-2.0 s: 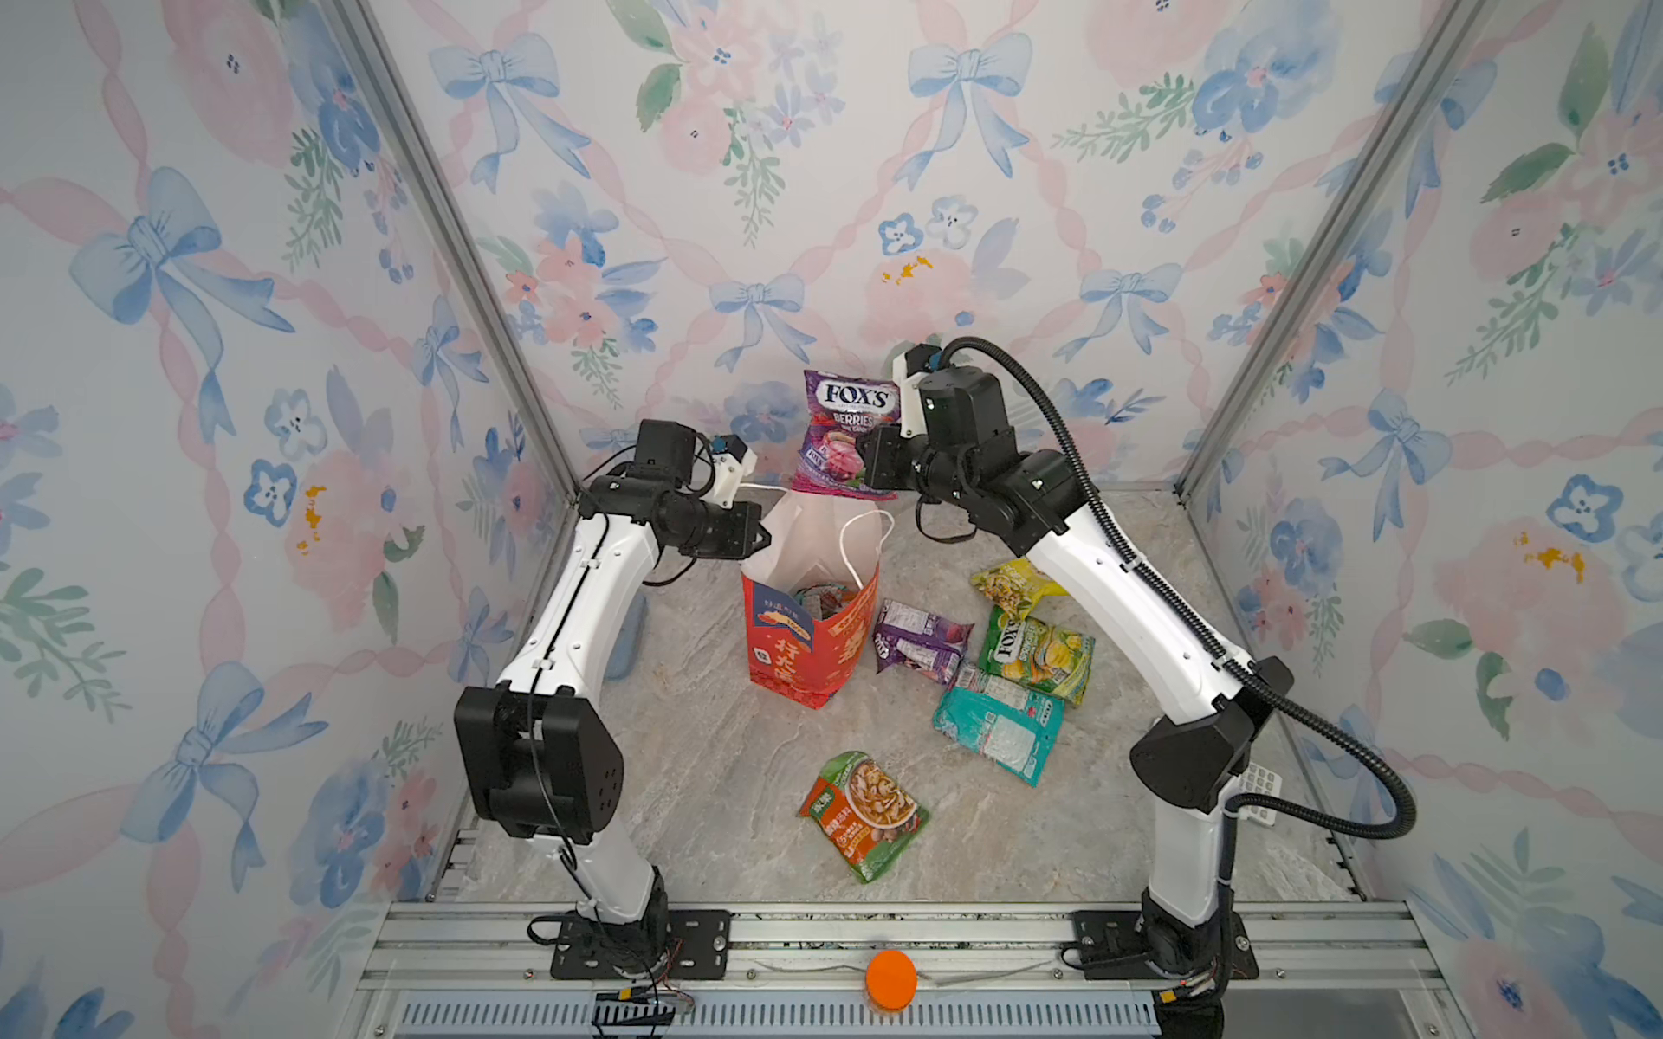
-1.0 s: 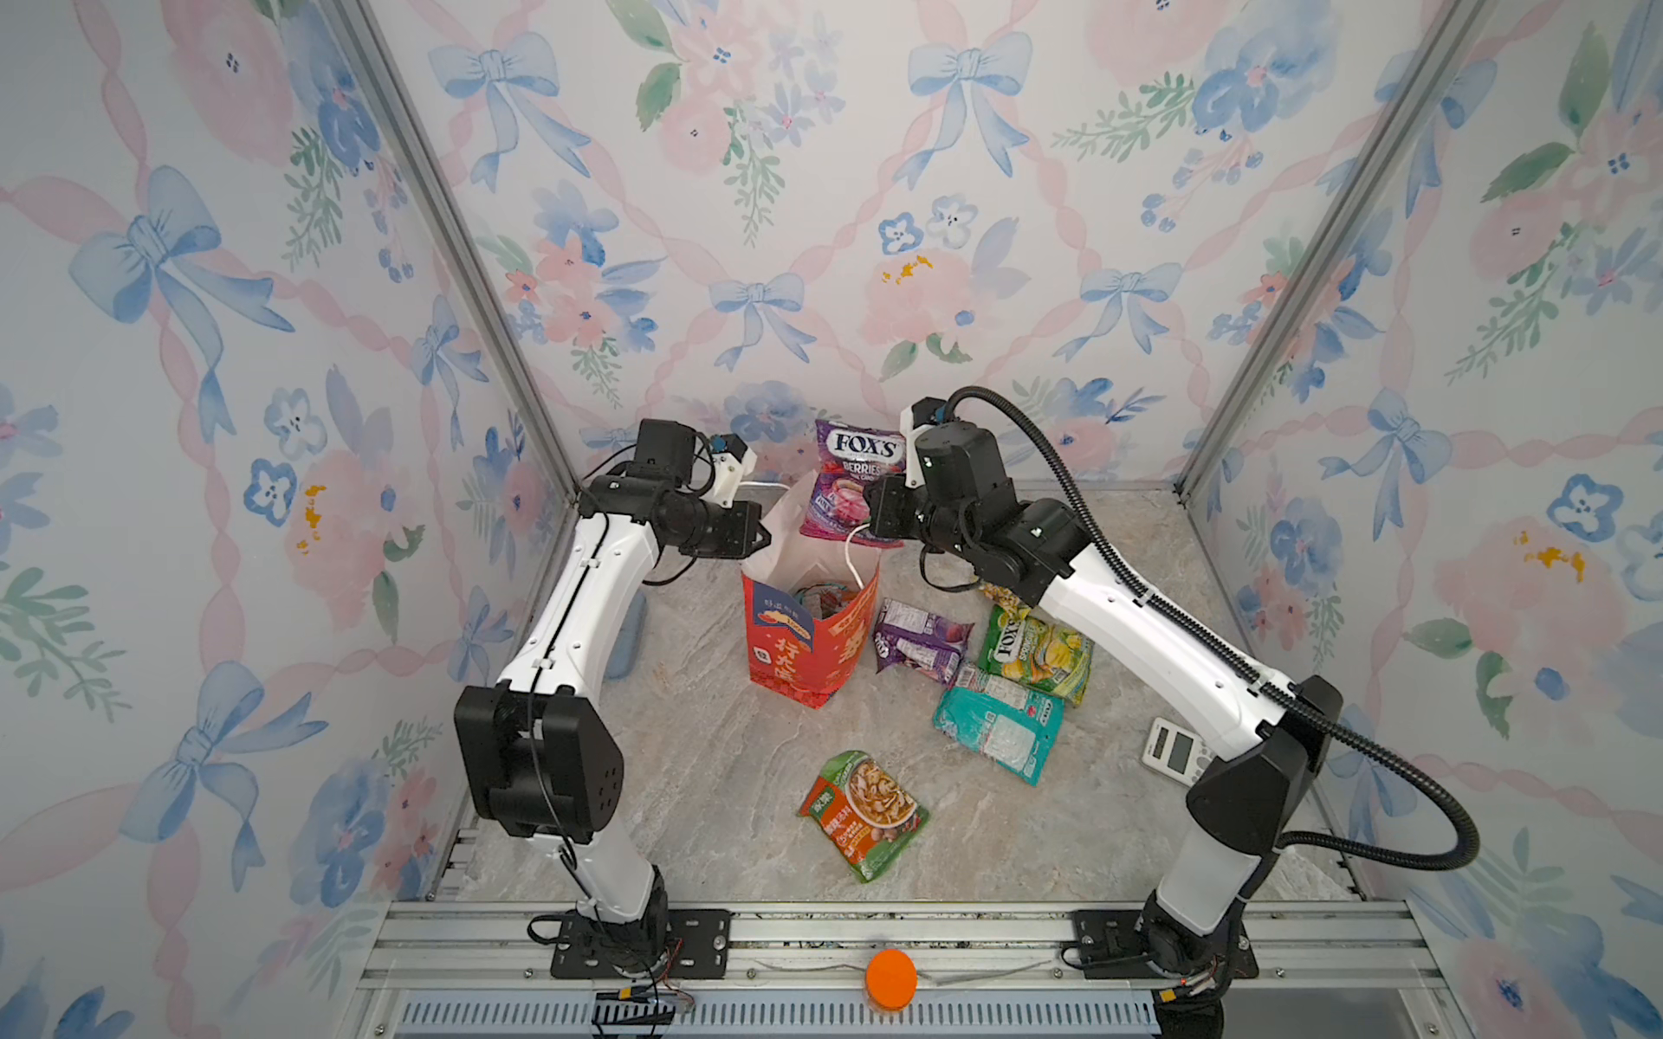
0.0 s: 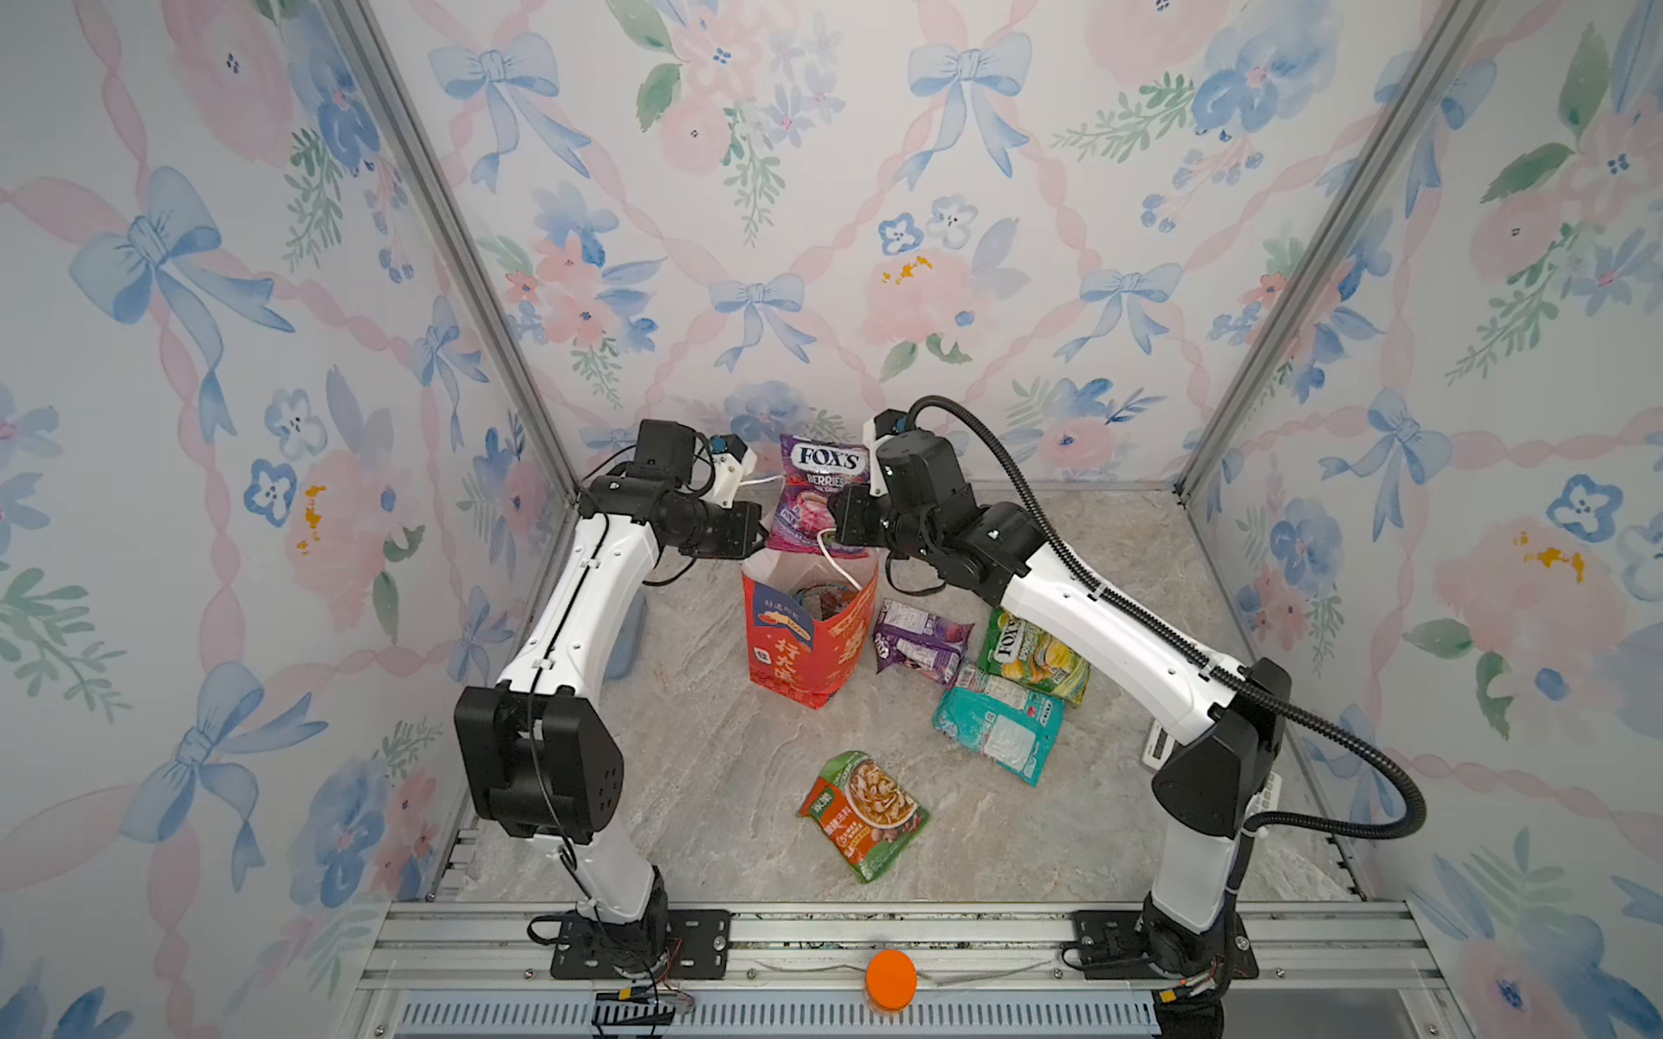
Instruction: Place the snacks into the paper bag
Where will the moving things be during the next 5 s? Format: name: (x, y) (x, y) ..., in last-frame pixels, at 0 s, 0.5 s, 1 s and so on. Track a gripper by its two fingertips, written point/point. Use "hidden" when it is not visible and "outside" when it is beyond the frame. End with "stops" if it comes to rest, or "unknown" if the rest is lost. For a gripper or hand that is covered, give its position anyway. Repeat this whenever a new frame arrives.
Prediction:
purple Fox's berries candy bag: (819, 496) (829, 532) (831, 543) (838, 577) (841, 589) stops
teal snack pouch: (1000, 725) (1000, 725) (1000, 725) (1000, 725) (1000, 725) (1000, 725) (1000, 725) (999, 726) (982, 721) (962, 720) (964, 722)
robot's right gripper: (829, 502)/(839, 503) (840, 531)/(849, 532) (844, 542)/(853, 544) (827, 540)/(869, 551) (897, 489)/(961, 502) (1000, 608)/(1066, 626) (1025, 714)/(1089, 741) (1005, 737)/(1065, 767) (964, 740)/(1023, 763) (885, 730)/(944, 747) (964, 698)/(1022, 725)

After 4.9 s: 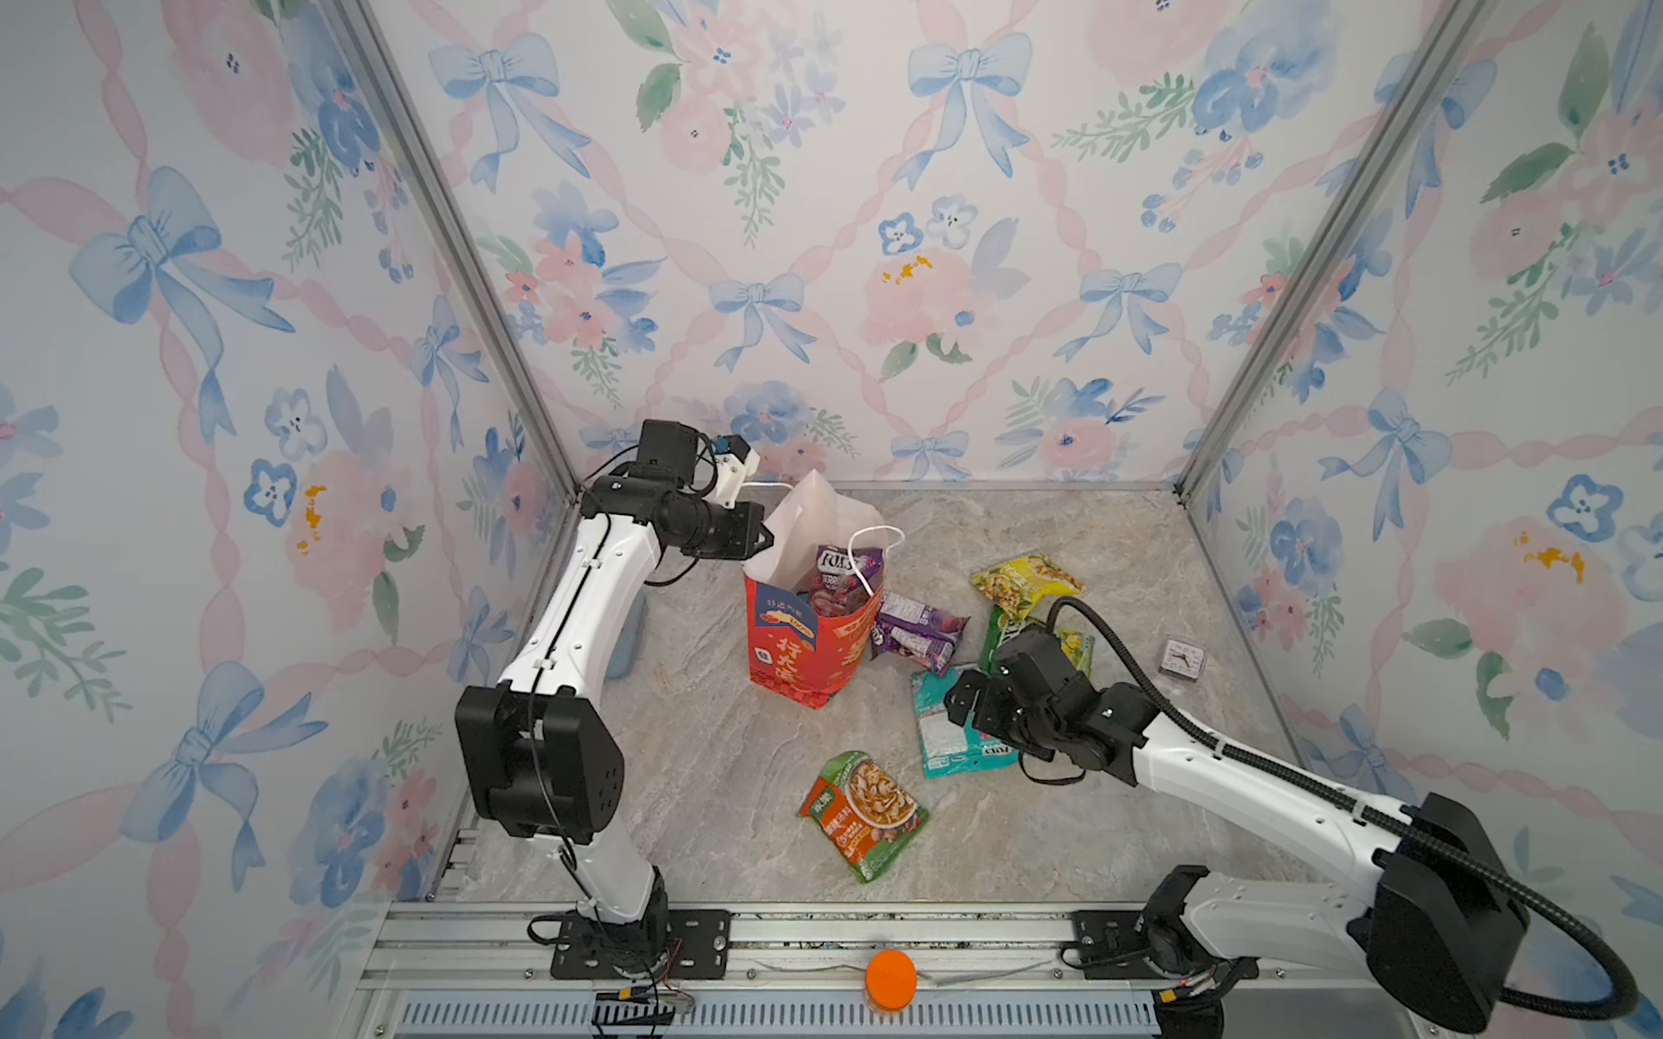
teal snack pouch: (964, 722) (963, 721) (961, 720) (960, 719) (956, 718) (970, 708) (981, 665) (971, 590) (942, 503) (894, 430) (824, 460)
robot's right gripper: (948, 699)/(1007, 724) (980, 702)/(1032, 729) (971, 710)/(1013, 730) (971, 714)/(994, 726) (977, 715)/(979, 717) (994, 709)/(997, 711) (1001, 655)/(1004, 657) (993, 586)/(996, 587) (962, 495)/(965, 495) (920, 416)/(923, 416) (841, 454)/(844, 454)

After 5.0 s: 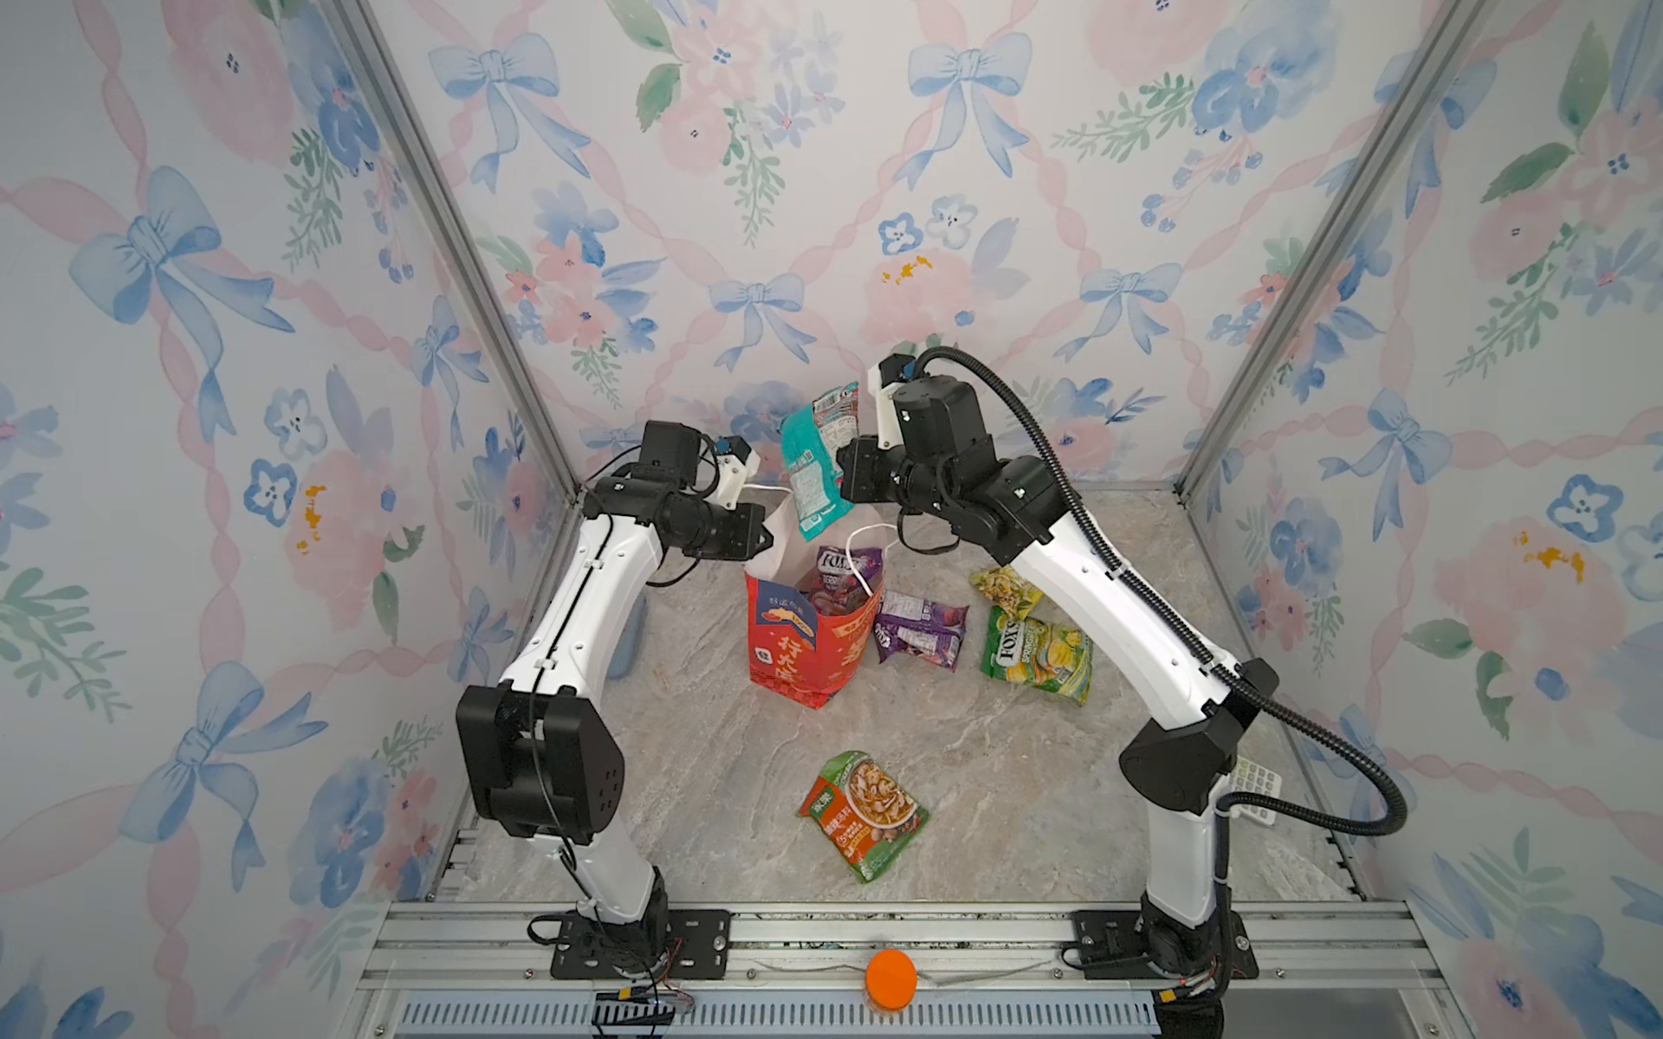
teal snack pouch: (824, 460) (842, 501) (839, 526) (834, 536) (829, 545) (831, 597) (821, 616) stops
robot's right gripper: (841, 454)/(844, 454) (857, 492)/(861, 492) (857, 514)/(860, 515) (853, 539)/(856, 540) (844, 537)/(846, 538) (812, 528)/(864, 544) (842, 497)/(902, 510) (964, 550)/(1024, 570) (985, 623)/(1042, 650) (967, 634)/(1000, 653) (950, 639)/(968, 650)

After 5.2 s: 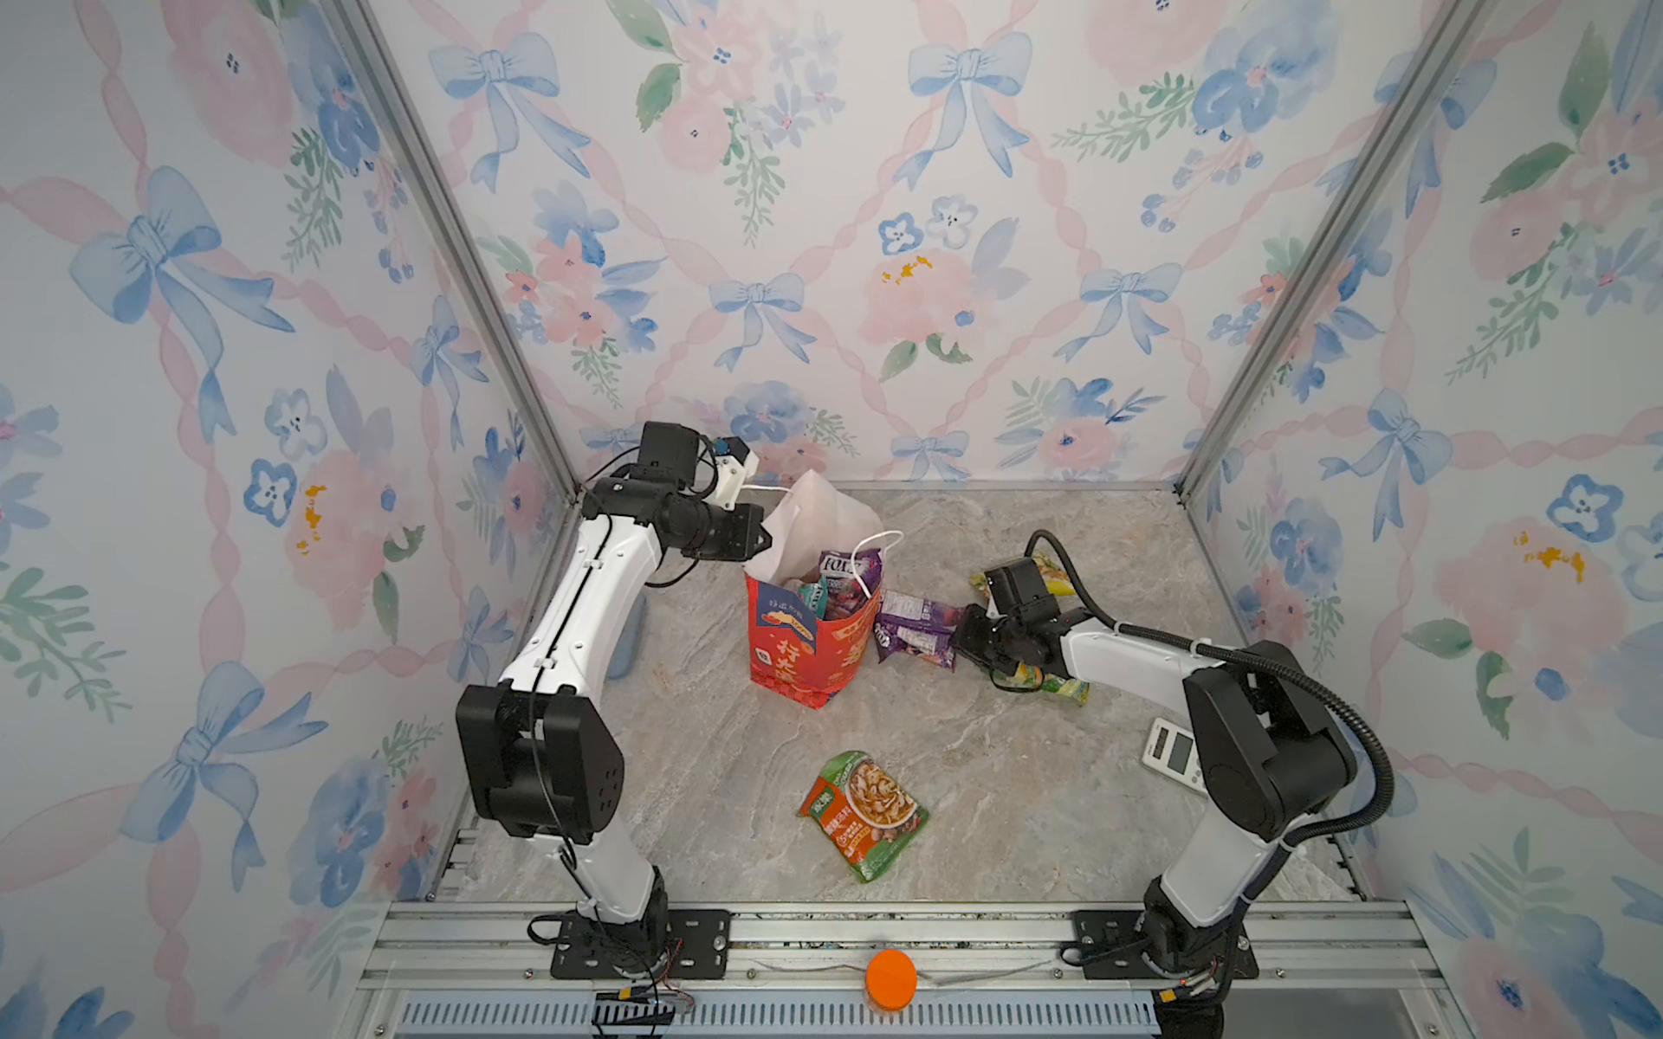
purple and white snack packet: (917, 631) (922, 631) (917, 629) (920, 634) (920, 636) (917, 647) (909, 667) (900, 687) (891, 707) stops
robot's right gripper: (951, 639)/(960, 645) (958, 666)/(959, 667) (931, 660)/(958, 673) (925, 597)/(983, 604) (903, 603)/(955, 600) (901, 624)/(951, 623) (897, 700)/(950, 705) (901, 693)/(950, 702) (900, 697)/(940, 705) (898, 697)/(926, 706) (905, 697)/(909, 698)

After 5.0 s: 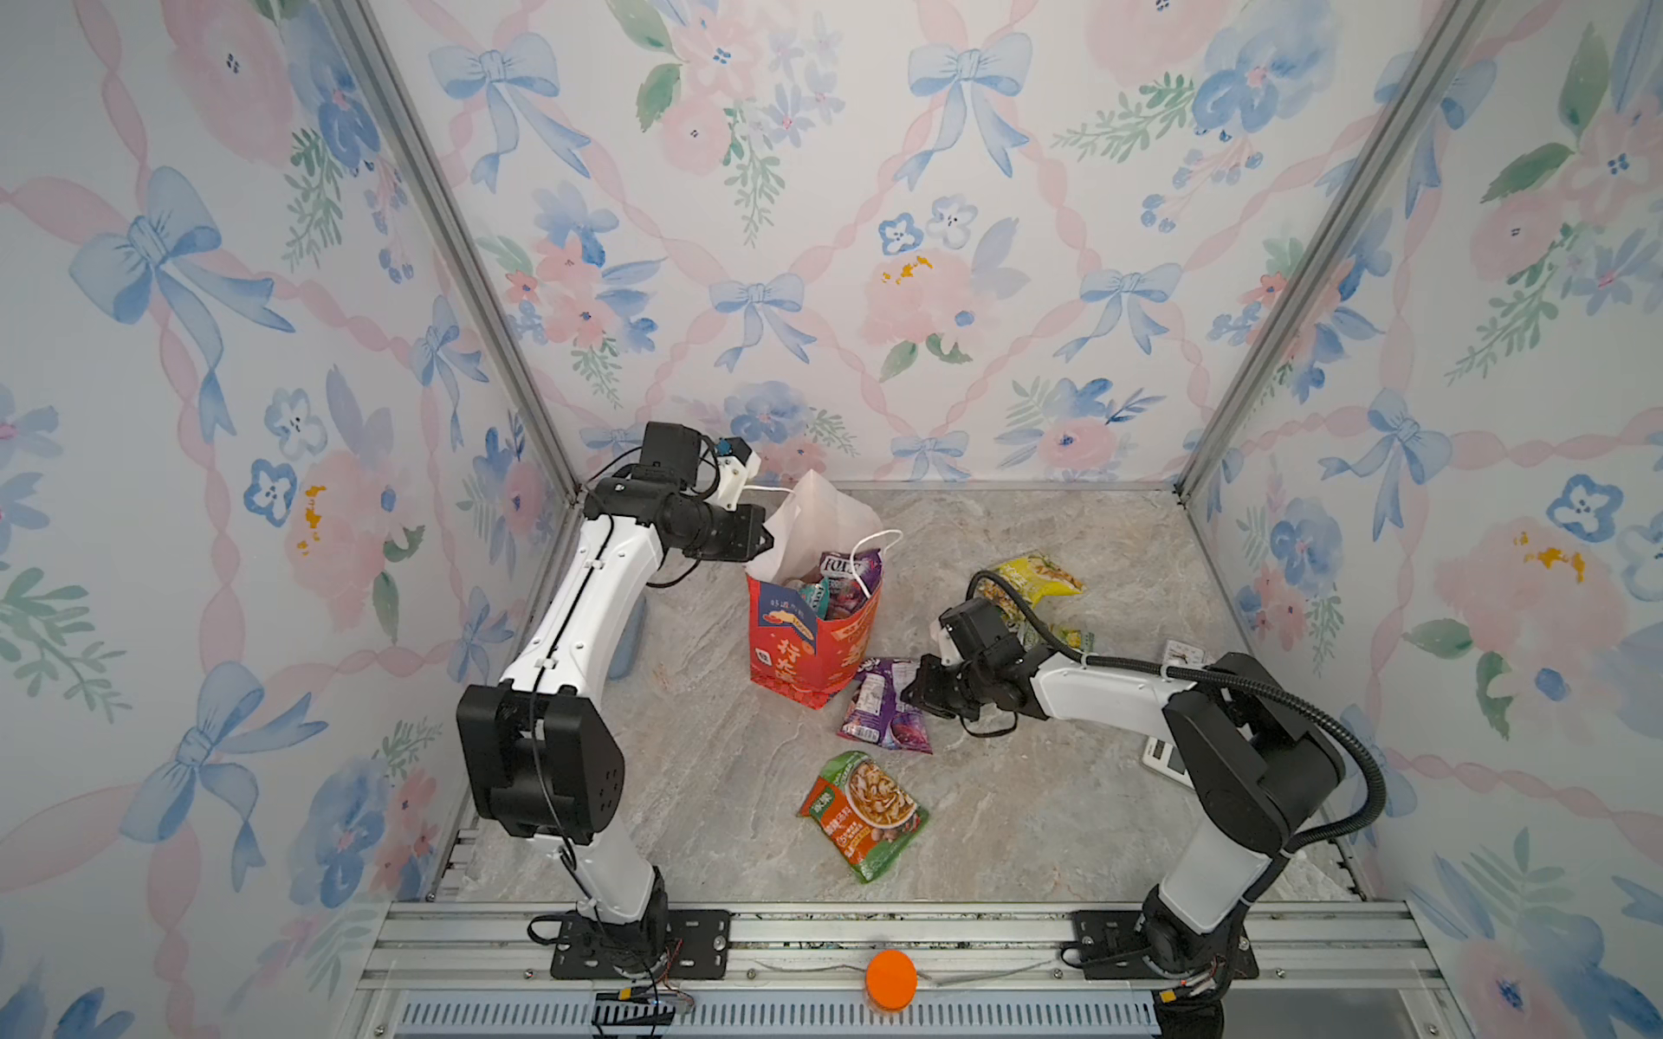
purple and white snack packet: (886, 704) (904, 694) (928, 629) (953, 565) (956, 496) (926, 439) (853, 450) (845, 474) (842, 497) (839, 521) (820, 526)
robot's right gripper: (905, 697)/(908, 698) (922, 683)/(926, 684) (963, 633)/(967, 635) (987, 559)/(991, 560) (976, 485)/(980, 486) (945, 426)/(949, 427) (866, 441)/(871, 441) (841, 478)/(846, 478) (861, 497)/(866, 497) (851, 513)/(856, 514) (830, 516)/(835, 517)

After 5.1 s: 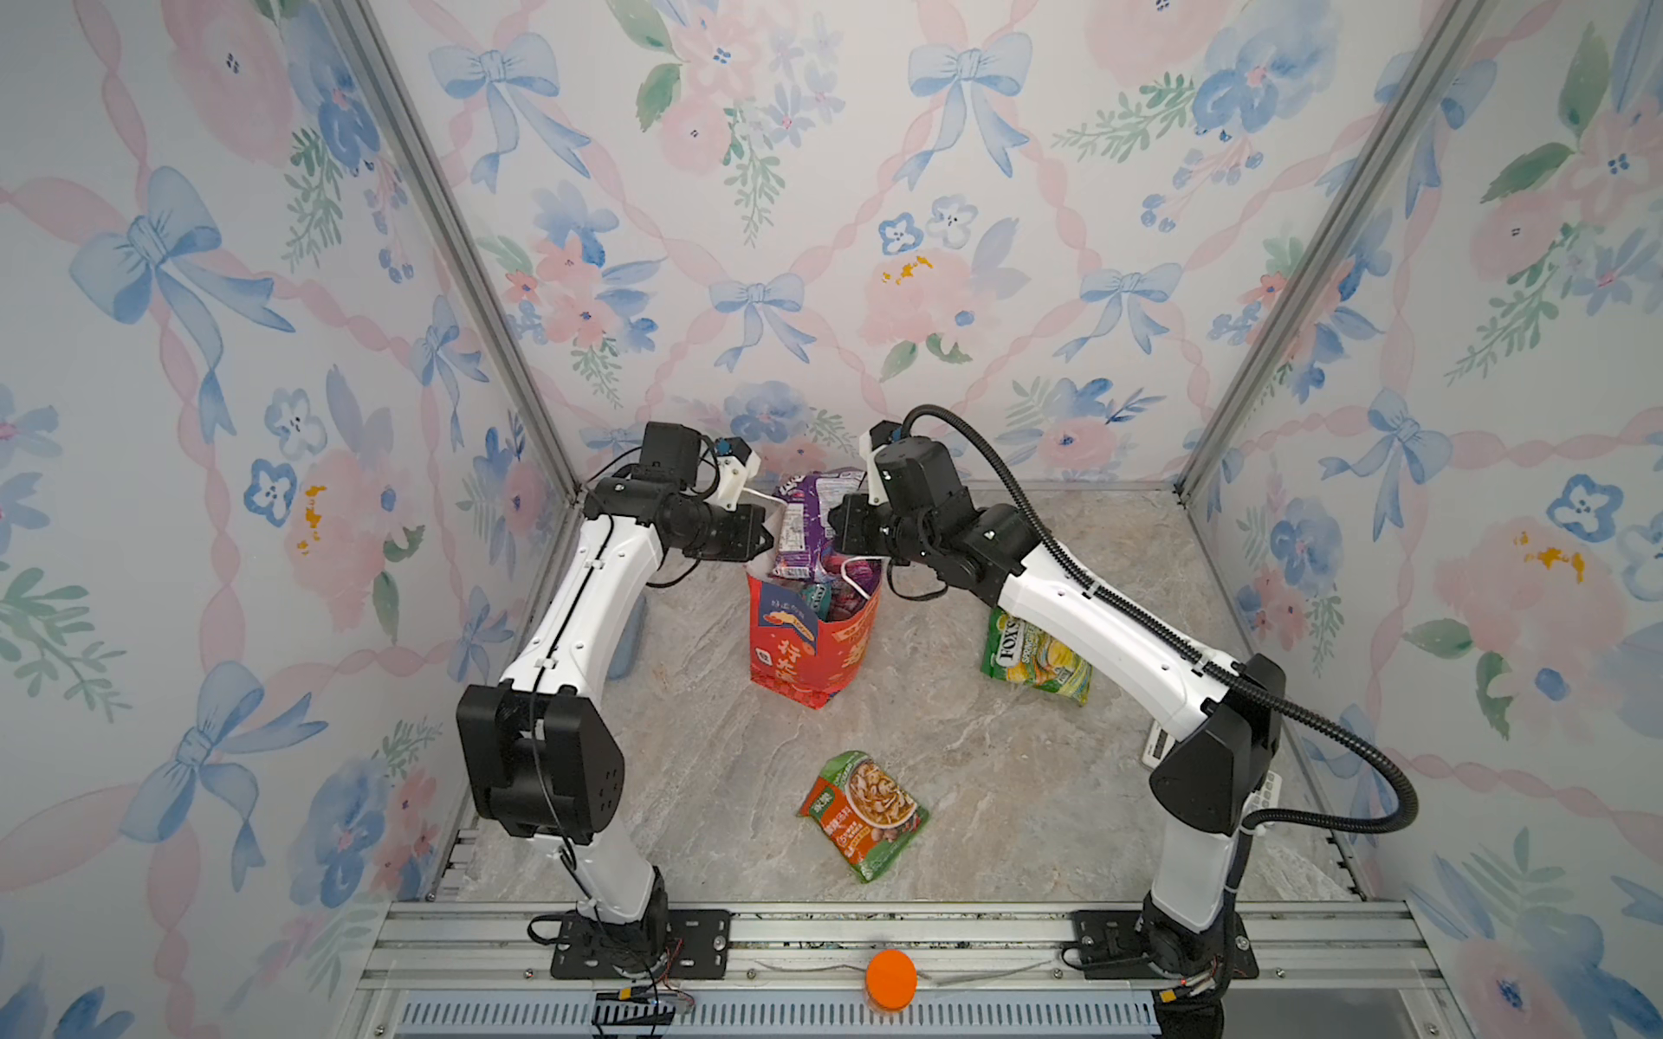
purple and white snack packet: (816, 527) (824, 539) (834, 551) (834, 562) (831, 587) stops
green Fox's candy bag: (1037, 655) (1037, 655) (1037, 655) (1037, 655) (1037, 655) (1037, 655) (1037, 655) (1036, 655) (1029, 655) (990, 657) (993, 655)
robot's right gripper: (830, 516)/(835, 516) (839, 529)/(844, 530) (850, 541)/(855, 542) (837, 544)/(863, 548) (829, 509)/(891, 515) (1001, 514)/(1065, 533) (1071, 629)/(1134, 659) (1042, 647)/(1102, 669) (1015, 651)/(1072, 668) (937, 672)/(995, 686) (988, 636)/(1045, 655)

